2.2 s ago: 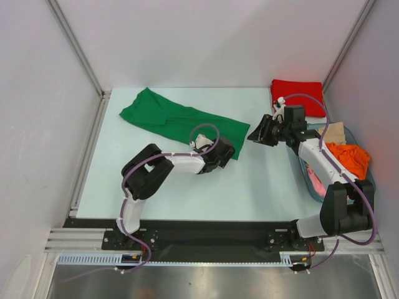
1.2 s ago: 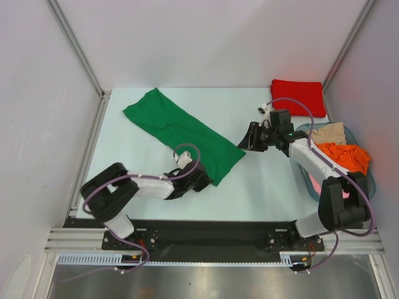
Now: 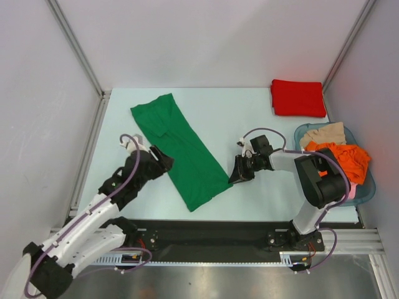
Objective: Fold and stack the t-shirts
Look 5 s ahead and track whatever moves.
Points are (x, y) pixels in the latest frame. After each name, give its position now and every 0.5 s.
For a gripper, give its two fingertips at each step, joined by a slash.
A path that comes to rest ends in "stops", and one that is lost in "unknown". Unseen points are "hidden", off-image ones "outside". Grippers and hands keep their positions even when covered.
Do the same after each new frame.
green t-shirt: (181, 153) (184, 159) (186, 164) (186, 164) (187, 164) (188, 161) (193, 152) (196, 146) stops
robot's left gripper: (162, 165)/(172, 159) (137, 133)/(148, 126) (140, 118)/(150, 112) (140, 118)/(148, 111) (144, 116)/(149, 111) (154, 107)/(155, 106) (182, 98)/(182, 97) (177, 96)/(182, 88) (158, 108)/(168, 100) (161, 180)/(173, 176) (163, 193)/(170, 190)
robot's right gripper: (229, 182)/(230, 183) (228, 205)/(228, 205) (213, 138)/(219, 138) (196, 117)/(201, 118) (187, 117)/(190, 118) (191, 116)/(191, 116) (210, 109)/(210, 109) (219, 103)/(222, 105) (233, 122)/(239, 124) (220, 185)/(227, 186) (220, 193)/(225, 195)

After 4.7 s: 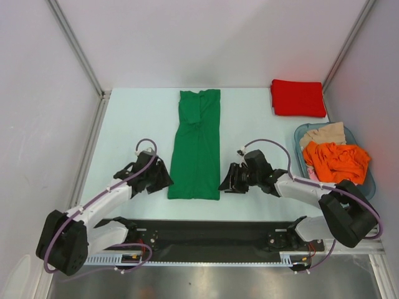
green t-shirt: (196, 146) (196, 146) (196, 146) (196, 146) (198, 148) (202, 153) (202, 141) (201, 134) stops
robot's left gripper: (161, 187)/(172, 183) (166, 193)/(172, 190) (169, 194)/(174, 192) (168, 198)/(173, 195) (171, 200)/(171, 200) (179, 208)/(179, 208) (182, 173)/(182, 173) (178, 144)/(178, 144) (179, 135)/(179, 135) (179, 134)/(181, 133) (172, 130)/(178, 127)
robot's right gripper: (219, 188)/(225, 190) (219, 193)/(224, 195) (216, 194)/(220, 196) (217, 195)/(219, 196) (220, 199)/(220, 199) (228, 206)/(228, 206) (226, 175)/(226, 175) (221, 141)/(221, 141) (224, 136)/(224, 136) (225, 132)/(225, 132) (236, 124)/(238, 126)

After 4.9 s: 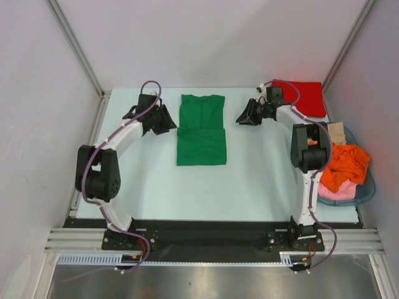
robot's left gripper: (170, 130)/(176, 127) (188, 136)/(193, 134) (182, 128)/(187, 125) (192, 148)/(197, 146) (187, 160)/(192, 157) (173, 161)/(181, 157) (167, 178)/(173, 169) (171, 169)/(174, 162) (175, 165)/(177, 160) (176, 164)/(176, 163) (176, 163)/(176, 163)
robot's right gripper: (236, 122)/(239, 124) (213, 134)/(214, 135) (227, 122)/(227, 123) (202, 147)/(203, 147) (213, 164)/(214, 164) (236, 164)/(238, 165) (225, 169)/(229, 172) (223, 161)/(228, 167) (223, 160)/(228, 166) (223, 159)/(227, 165) (221, 160)/(224, 167)

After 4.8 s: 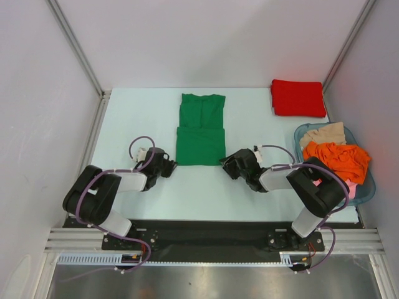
green t-shirt: (201, 130) (201, 130) (201, 131) (206, 146) (210, 161) (212, 157) (212, 147) (212, 144) stops
robot's left gripper: (176, 163)/(176, 163) (177, 164)/(177, 164) (177, 165)/(177, 165) (178, 175)/(178, 175) (182, 190)/(182, 190) (180, 179)/(180, 179) (184, 130)/(184, 130) (190, 120)/(190, 120) (191, 120)/(191, 120) (190, 119)/(191, 117) (193, 115)/(197, 112)
robot's right gripper: (220, 160)/(224, 167) (221, 160)/(224, 165) (224, 164)/(224, 164) (227, 177)/(227, 177) (232, 202)/(232, 202) (239, 184)/(239, 184) (236, 138)/(236, 138) (237, 131)/(237, 131) (236, 129)/(236, 129) (237, 121)/(240, 124) (236, 122)/(238, 123)

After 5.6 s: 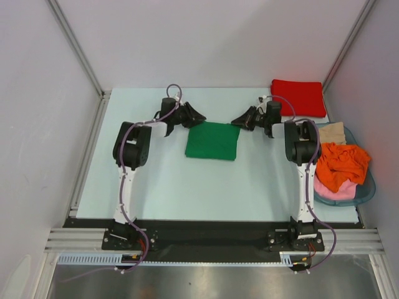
robot's left gripper: (202, 121)/(205, 118) (195, 131)/(198, 129) (199, 149)/(202, 146) (194, 142)/(198, 140) (184, 141)/(188, 138) (195, 150)/(198, 148) (176, 150)/(183, 146) (206, 180)/(217, 169) (229, 172)/(233, 164) (228, 171)/(231, 162) (227, 167)/(230, 159)
robot's right gripper: (232, 122)/(232, 123) (229, 120)/(230, 121) (219, 153)/(220, 154) (221, 143)/(221, 144) (207, 156)/(208, 157) (222, 151)/(223, 152) (235, 152)/(239, 155) (247, 158)/(253, 161) (257, 153)/(264, 155) stops

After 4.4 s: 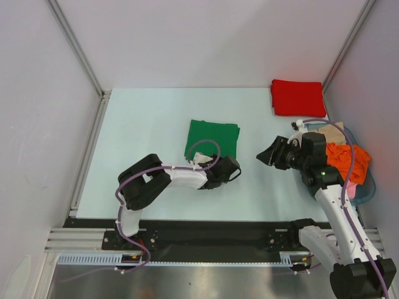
robot's left gripper: (228, 172)/(232, 163) (227, 167)/(230, 158) (227, 167)/(229, 161) (227, 166)/(227, 166) (219, 169)/(224, 158) (226, 164)/(229, 154) (228, 160)/(228, 160) (216, 162)/(216, 162) (220, 155)/(220, 155) stops
robot's right gripper: (258, 156)/(265, 158) (258, 156)/(265, 158) (259, 155)/(266, 157) (259, 154)/(267, 156) (257, 155)/(265, 157) (258, 155)/(265, 157) (257, 148)/(267, 153) (249, 140)/(257, 148) (235, 139)/(242, 146) (227, 141)/(233, 150) (224, 139)/(230, 149)

